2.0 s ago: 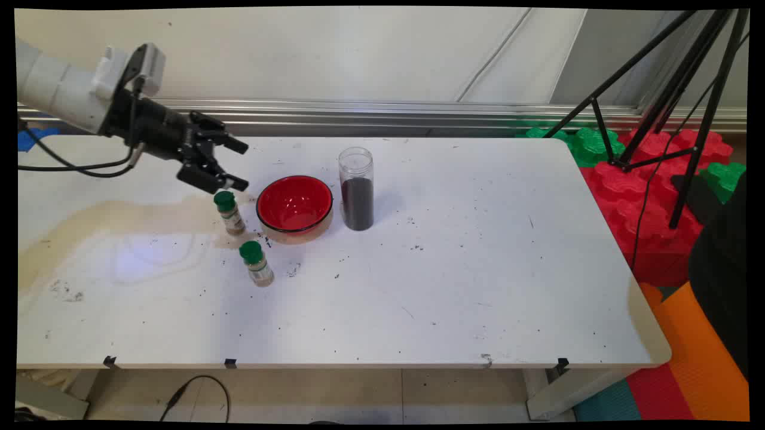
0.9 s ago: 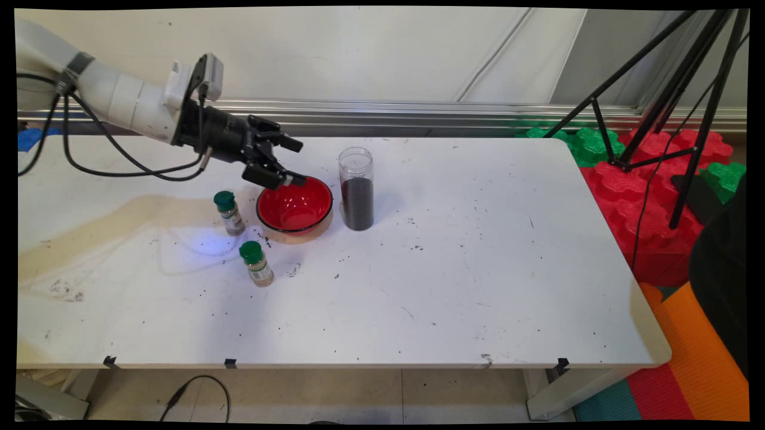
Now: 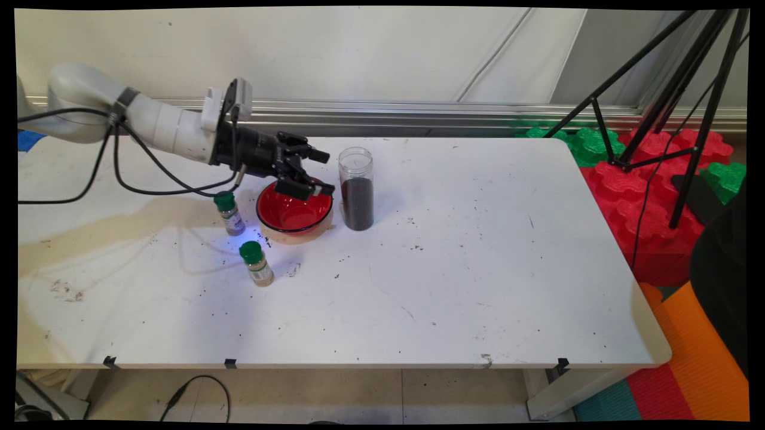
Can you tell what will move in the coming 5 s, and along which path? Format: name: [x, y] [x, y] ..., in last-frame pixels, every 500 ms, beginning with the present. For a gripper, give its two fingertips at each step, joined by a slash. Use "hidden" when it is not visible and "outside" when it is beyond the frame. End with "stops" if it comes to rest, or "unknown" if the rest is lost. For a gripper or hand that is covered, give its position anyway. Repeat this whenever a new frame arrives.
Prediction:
clear jar of dark grains: [356, 189] [356, 189] [356, 189] [357, 188] [359, 185] [361, 174] [360, 148] [350, 116] [333, 90] [316, 77] [309, 87]
robot gripper: [333, 191]/[327, 159] [346, 196]/[341, 164] [355, 198]/[351, 166] [361, 200]/[357, 169] [365, 196]/[361, 173] [368, 184]/[363, 164] [367, 159]/[362, 139] [359, 127]/[354, 108] [341, 101]/[337, 82] [324, 90]/[321, 70] [313, 103]/[312, 79]

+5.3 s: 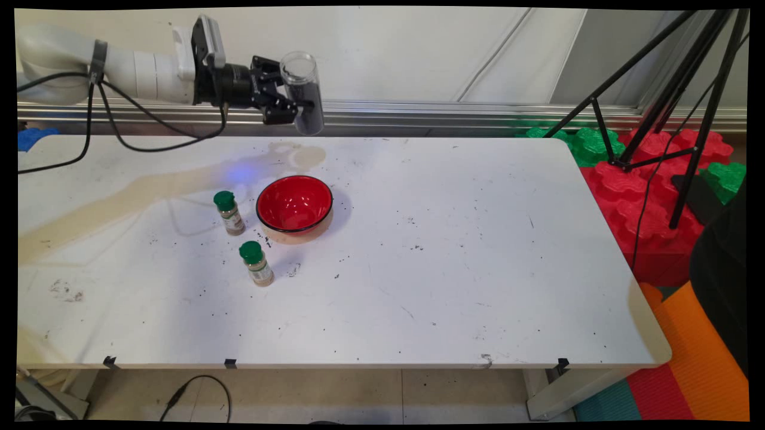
clear jar of dark grains: [304, 93] [297, 116] [293, 134] [289, 138] [286, 142] [283, 141] [280, 138] [278, 133] [278, 128] [277, 124] [276, 121]
robot gripper: [306, 111]/[306, 85] [300, 134]/[300, 105] [296, 152]/[298, 122] [292, 155]/[295, 124] [288, 159]/[292, 127] [285, 157]/[289, 126] [281, 153]/[286, 122] [277, 147]/[285, 119] [275, 139]/[285, 116] [274, 133]/[286, 114] [274, 129]/[287, 113]

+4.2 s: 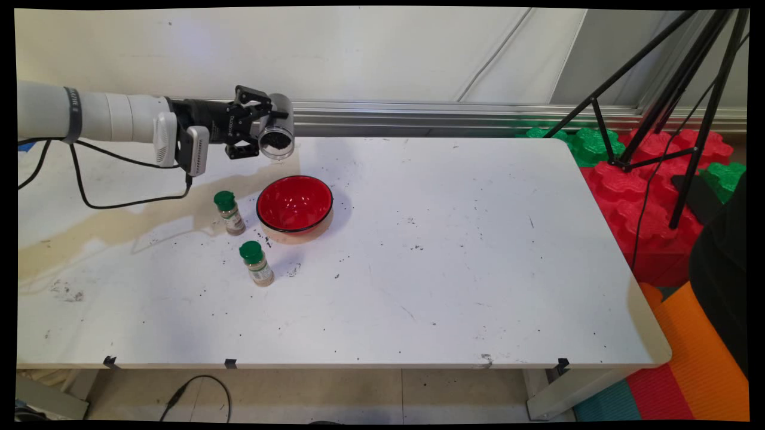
robot gripper: [274, 136]/[286, 115] [274, 132]/[286, 113] [274, 127]/[287, 112] [279, 124]/[292, 114] [286, 121]/[296, 115] [289, 118]/[299, 117] [290, 117]/[301, 120] stops

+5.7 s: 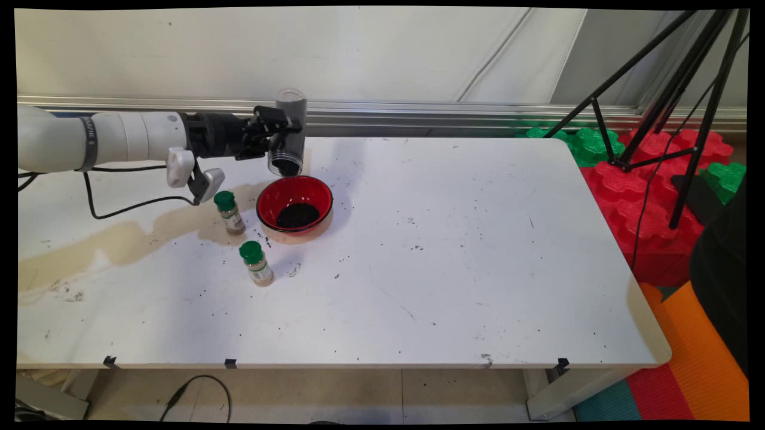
clear jar of dark grains: [288, 133] [287, 135] [288, 135] [291, 132] [297, 127] [309, 124] [330, 123] [350, 128] [365, 140] [372, 156] [375, 174]
robot gripper: [289, 128]/[300, 128] [287, 132]/[300, 128] [286, 137]/[300, 125] [289, 140]/[302, 120] [298, 138]/[308, 110] [313, 139]/[320, 106] [335, 143]/[340, 108] [356, 148]/[358, 116] [371, 156]/[370, 127] [380, 168]/[377, 143] [383, 185]/[380, 163]

